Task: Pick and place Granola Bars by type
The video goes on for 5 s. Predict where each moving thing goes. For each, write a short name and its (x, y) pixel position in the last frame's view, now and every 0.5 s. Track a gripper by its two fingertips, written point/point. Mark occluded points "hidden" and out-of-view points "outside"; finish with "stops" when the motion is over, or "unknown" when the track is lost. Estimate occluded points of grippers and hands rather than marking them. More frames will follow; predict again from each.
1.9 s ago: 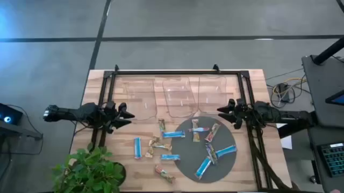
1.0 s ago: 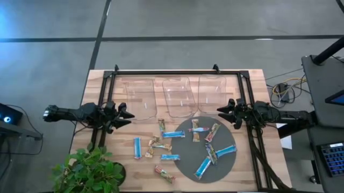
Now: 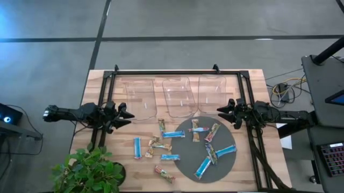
blue granola bar: (226, 151) (226, 151) (226, 152) (226, 152) (226, 152) (226, 152) (226, 152) hidden hidden hidden (222, 98)
robot's right gripper: (218, 114)/(217, 110) (218, 114)/(217, 110) (219, 104)/(218, 104) (223, 100)/(220, 98) (222, 143)/(223, 139) (233, 159)/(233, 150) (229, 158)/(226, 147) (222, 156)/(221, 147) (222, 154)/(222, 151) (224, 107)/(226, 107) (225, 91)/(228, 93)

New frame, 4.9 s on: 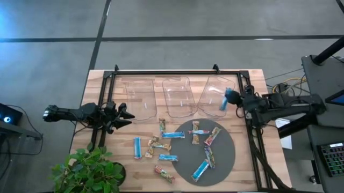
blue granola bar: (226, 99) (209, 95) stops
robot's left gripper: (135, 118)/(132, 123) (135, 118)/(132, 123) (134, 113)/(132, 116) (126, 94)/(124, 95) (127, 95)/(124, 95) (131, 99)/(129, 99) (133, 104)/(134, 104) (142, 118)/(145, 123) (157, 135)/(157, 141) (164, 143)/(163, 149) (160, 143)/(160, 148)
robot's right gripper: (225, 94)/(227, 95) (216, 93)/(222, 91) (211, 115)/(214, 108) (212, 130)/(212, 121) (205, 138)/(204, 130) (201, 136)/(202, 128) (201, 133)/(203, 125) (204, 132)/(205, 124) stops

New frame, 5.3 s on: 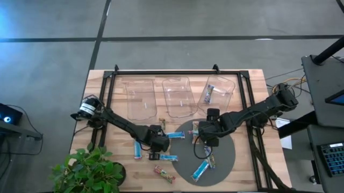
tan and green granola bar: (161, 146) (173, 130) hidden (178, 98) (180, 102) stops
blue granola bar with red ends: (199, 132) (199, 132) (199, 132) (199, 132) (199, 132) (199, 132) (199, 132) (199, 132) (199, 130) (195, 124) (194, 120)
robot's left gripper: (160, 143)/(160, 147) (172, 132)/(172, 134) (180, 88)/(182, 87) (175, 93)/(178, 93) (178, 98)/(183, 99) (180, 119)/(183, 124) (179, 124)/(183, 130) (179, 124)/(183, 129) (179, 124)/(183, 129) (181, 125)/(184, 131) (183, 119)/(185, 126)
robot's right gripper: (206, 131)/(207, 123) (207, 113)/(211, 106) (209, 106)/(215, 100) (210, 112)/(215, 105) (211, 116)/(214, 109) (206, 135)/(207, 127) (205, 136)/(206, 129) (202, 136)/(203, 128) (203, 132)/(203, 129) (200, 127)/(200, 125) (199, 121)/(199, 119)

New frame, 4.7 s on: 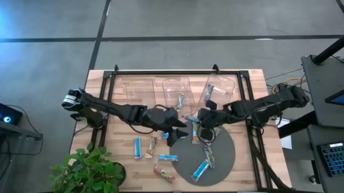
blue granola bar with red ends: (192, 119) (195, 121) (195, 121) (195, 121) (196, 121) (196, 121) (189, 116) (174, 106) (145, 93) hidden hidden
robot's left gripper: (187, 126)/(188, 133) (181, 114)/(182, 122) (182, 118)/(183, 127) (185, 113)/(187, 121) (191, 116)/(192, 124) (192, 115)/(193, 122) (192, 117)/(192, 120) (171, 103)/(171, 104) (144, 92)/(145, 94) (142, 98)/(146, 102) (148, 108)/(152, 113)
robot's right gripper: (197, 122)/(197, 121) (201, 125)/(201, 123) (199, 124)/(199, 122) (203, 123)/(203, 121) (201, 123)/(201, 121) (201, 123)/(201, 121) (200, 122)/(200, 120) (212, 106)/(215, 98) (213, 105)/(218, 96) (213, 108)/(217, 99) (209, 121)/(211, 112)

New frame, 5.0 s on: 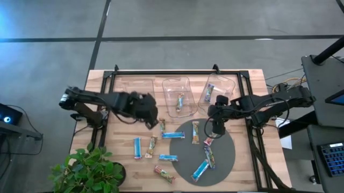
blue granola bar: (138, 148) (138, 148) (138, 148) (137, 149) (138, 138) (140, 119) (140, 103) (141, 97) stops
robot's left gripper: (148, 108)/(152, 113) (141, 137)/(146, 138) (136, 145)/(141, 146) (134, 148)/(140, 148) (135, 148)/(140, 148) (146, 137)/(149, 137) (136, 94)/(139, 94) (137, 93)/(142, 94) (154, 101)/(159, 105) (154, 120)/(158, 126) (156, 126)/(160, 131)
robot's right gripper: (209, 121)/(211, 112) (209, 124)/(211, 116) (207, 126)/(209, 118) (205, 125)/(207, 117) (206, 125)/(208, 117) (203, 123)/(205, 115) (202, 119)/(204, 112) (202, 118)/(205, 111) (202, 124)/(204, 116) (219, 139)/(214, 132) (214, 140)/(209, 133)

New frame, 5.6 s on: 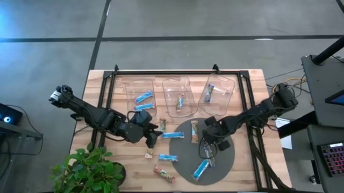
red and green granola bar: (212, 136) (206, 128) (178, 121) (177, 119) (176, 117) (175, 116) (175, 116) (168, 115) (157, 112) (150, 110) hidden
robot's left gripper: (158, 127)/(162, 132) (158, 127)/(162, 133) (164, 116)/(168, 119) (169, 116)/(173, 117) (170, 112)/(175, 112) (174, 114)/(179, 115) (176, 114)/(177, 114) (161, 106)/(163, 106) (139, 97)/(142, 97) (141, 102)/(146, 106) (152, 118)/(156, 123)
robot's right gripper: (212, 138)/(211, 135) (200, 132)/(199, 130) (182, 124)/(182, 122) (180, 115)/(180, 114) (180, 117)/(180, 115) (179, 117)/(179, 115) (179, 117)/(180, 115) (185, 113)/(187, 103) (192, 110)/(194, 100) (205, 128)/(205, 118) (203, 135)/(196, 130)

